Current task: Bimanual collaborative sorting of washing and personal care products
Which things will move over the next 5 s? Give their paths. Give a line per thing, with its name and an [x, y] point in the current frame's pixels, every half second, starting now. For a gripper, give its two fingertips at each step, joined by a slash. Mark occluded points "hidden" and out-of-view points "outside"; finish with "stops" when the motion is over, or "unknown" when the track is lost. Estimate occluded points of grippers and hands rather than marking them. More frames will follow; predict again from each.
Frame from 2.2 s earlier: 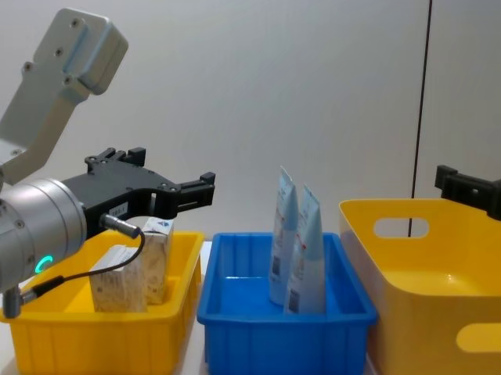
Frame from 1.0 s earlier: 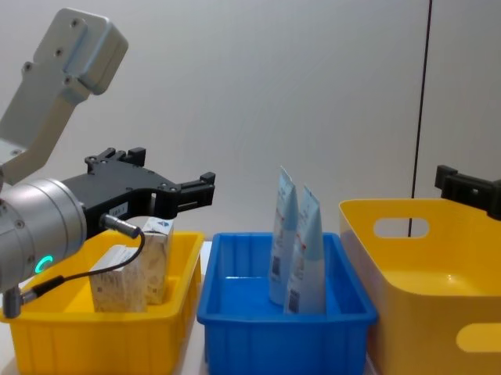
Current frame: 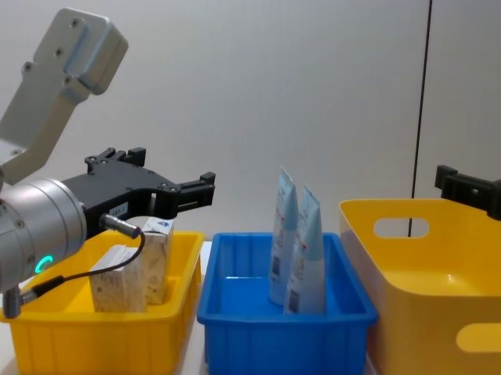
left gripper: [139, 156]/[208, 187] [134, 163]/[204, 193] [116, 191]/[188, 215] [92, 227]/[166, 244] [80, 245]/[153, 258] [86, 243]/[157, 256] [93, 242]/[161, 255] [92, 248]/[158, 261] [89, 257]/[155, 269] [88, 262]/[148, 274] [94, 263]/[136, 272]

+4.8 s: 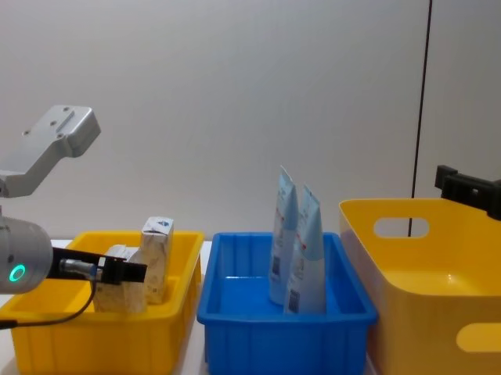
floral tissue pack: [120, 290] [120, 288] [121, 284] [130, 249] [137, 181] [163, 128] [205, 98] [251, 105] [290, 134] [314, 158] [331, 184]
left gripper: [89, 262]/[141, 273] [102, 264]/[129, 270] [103, 258]/[130, 265] [112, 221]/[138, 228] [120, 149]/[145, 160] [140, 92]/[165, 105] [176, 59]/[200, 71] [217, 62]/[240, 74] [254, 87]/[274, 102] [277, 109]/[296, 125] [293, 131]/[312, 150]

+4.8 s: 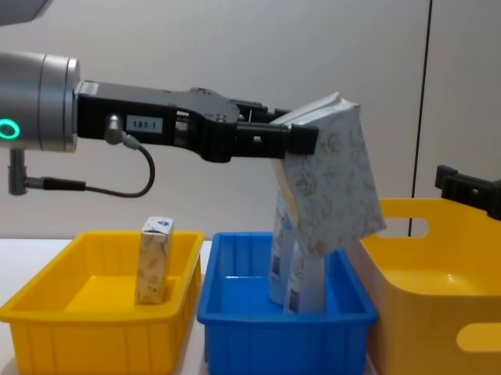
floral tissue pack: [328, 175] [337, 198] [338, 205] [342, 219] [345, 253] [346, 279] stops
left gripper: [290, 123]/[308, 140] [299, 145]/[316, 164] [301, 150]/[318, 170] [306, 161]/[323, 183] [313, 187]/[326, 212] [317, 205]/[327, 235] stops
right gripper: [443, 177]/[499, 166] [443, 177]/[499, 166] [443, 177]/[499, 166] [443, 177]/[499, 166] [443, 177]/[499, 166] [443, 177]/[499, 166] [443, 177]/[499, 166] [440, 177]/[499, 166] [438, 180]/[493, 165] [443, 192]/[488, 170] [475, 238]/[495, 199]

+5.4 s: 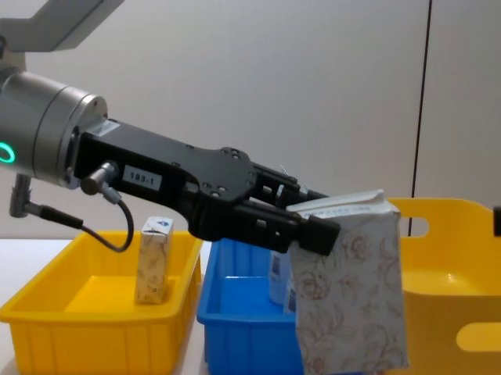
right gripper: [499, 275]/[499, 221] [496, 309]/[480, 245] [485, 340]/[458, 266] [449, 351]/[432, 277] [421, 348]/[411, 279] [393, 341]/[389, 276] [364, 333]/[365, 273] [342, 324]/[347, 267] [330, 311]/[337, 271] [328, 304]/[335, 270] [328, 299]/[335, 267]

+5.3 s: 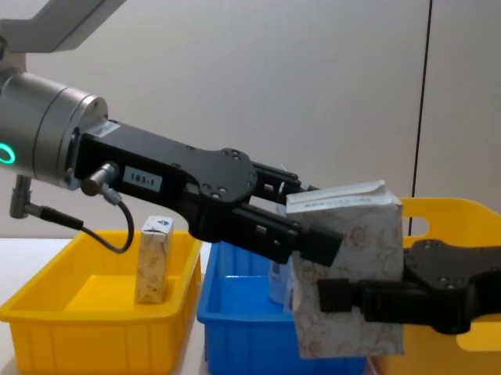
floral tissue pack: [347, 270] [359, 257] [391, 238] [422, 210] [451, 179] [473, 155] [491, 150] [499, 151] [498, 315] [494, 333] [493, 336]
left gripper: [318, 201]/[332, 248] [315, 198]/[329, 252] [304, 190]/[316, 240] [283, 186]/[303, 228] [260, 184]/[290, 216] [241, 197]/[276, 228] [234, 205]/[270, 235] [231, 209]/[267, 239] stops
right gripper: [328, 295]/[335, 266] [340, 282]/[346, 254] [370, 259]/[378, 236] [400, 227]/[413, 208] [429, 193]/[446, 179] [449, 165]/[470, 156] [465, 156]/[488, 148] [477, 153]/[499, 146] [471, 155]/[499, 145] [465, 157]/[499, 146] [464, 157]/[499, 146]

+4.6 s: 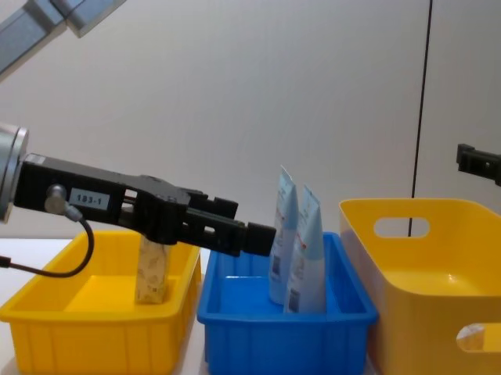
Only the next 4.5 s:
right gripper: [464, 157]/[499, 146] [464, 157]/[499, 146] [464, 157]/[499, 146] [464, 157]/[499, 146] [458, 156]/[499, 147] [420, 156]/[487, 148] [357, 156]/[420, 146] [333, 170]/[396, 157] [309, 185]/[372, 168] [294, 204]/[357, 184]

